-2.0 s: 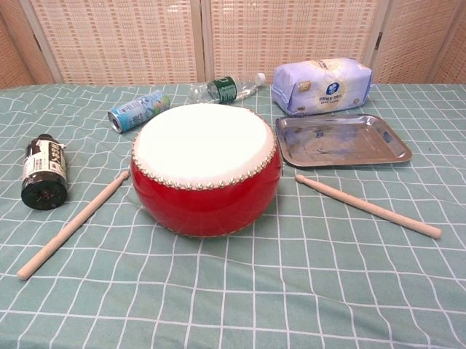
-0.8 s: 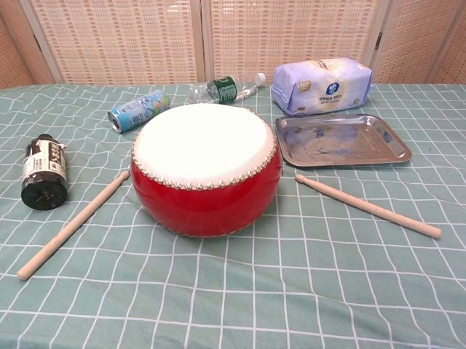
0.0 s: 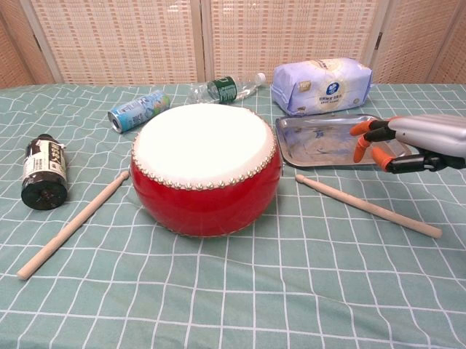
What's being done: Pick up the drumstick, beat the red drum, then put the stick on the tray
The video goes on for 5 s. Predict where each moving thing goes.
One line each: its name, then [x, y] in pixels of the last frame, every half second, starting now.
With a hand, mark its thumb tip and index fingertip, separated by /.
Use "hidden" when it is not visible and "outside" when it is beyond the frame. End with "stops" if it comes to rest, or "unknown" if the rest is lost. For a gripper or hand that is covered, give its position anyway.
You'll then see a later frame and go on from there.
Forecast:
wooden drumstick: [369, 207] [369, 207] [361, 210] [348, 214] [345, 214] [345, 214] [345, 213] [345, 201] [348, 152] [361, 122] [361, 130]
robot hand with orange fingertips: [374, 150]/[356, 161] [351, 170]/[340, 179] [337, 187]/[326, 195] [331, 207]/[317, 201] [332, 220]/[319, 195] [328, 221]/[319, 204] [328, 221]/[319, 208] [329, 206]/[323, 195] [344, 148]/[339, 135] [363, 114]/[353, 106] [361, 120]/[350, 113]

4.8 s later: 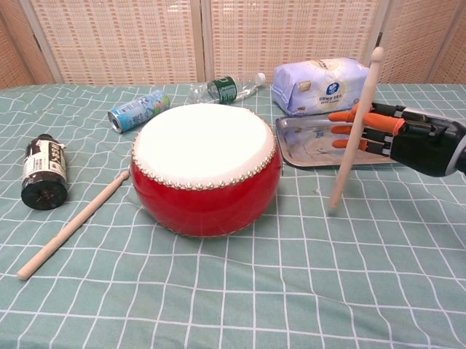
wooden drumstick: [356, 129] [367, 132] [380, 137] [379, 138] [369, 137] [362, 136] [355, 137] [345, 136] [335, 109] [311, 87] [293, 88]
robot hand with orange fingertips: [360, 118]/[351, 111] [363, 123]/[349, 115] [358, 139]/[346, 131] [344, 161]/[348, 154] [330, 181]/[349, 173] [320, 184]/[358, 175] [320, 173]/[362, 172] [324, 163]/[364, 165] [326, 130]/[366, 123] [314, 102]/[346, 90] [301, 96]/[326, 86]

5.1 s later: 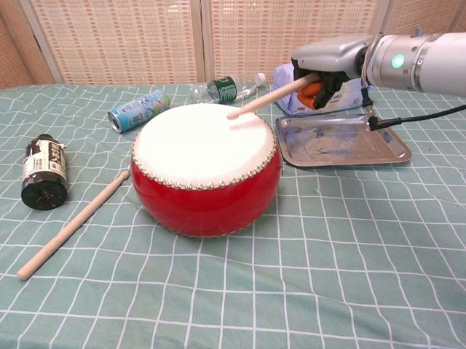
wooden drumstick: [290, 89] [287, 82] [282, 80] [285, 93] [279, 80] [282, 90] [276, 75] [279, 87] [277, 76] [276, 81] [281, 78]
robot hand with orange fingertips: [299, 96]/[322, 87] [294, 92]/[319, 82] [289, 89]/[314, 80] [294, 100]/[316, 92] [287, 91]/[312, 82] [291, 97]/[315, 89] [284, 86]/[310, 77] [286, 96]/[311, 87] [285, 86]/[310, 78] [282, 92]/[308, 84] [288, 88]/[313, 81]

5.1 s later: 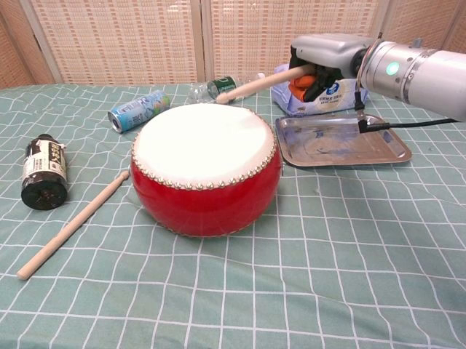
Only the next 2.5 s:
wooden drumstick: [282, 77] [325, 71] [326, 108] [323, 138] stops
robot hand with orange fingertips: [289, 87]/[315, 79] [328, 87]/[352, 80] [332, 121]/[339, 106] [337, 131]/[336, 119] [359, 115]/[353, 88] [434, 120]/[421, 66]

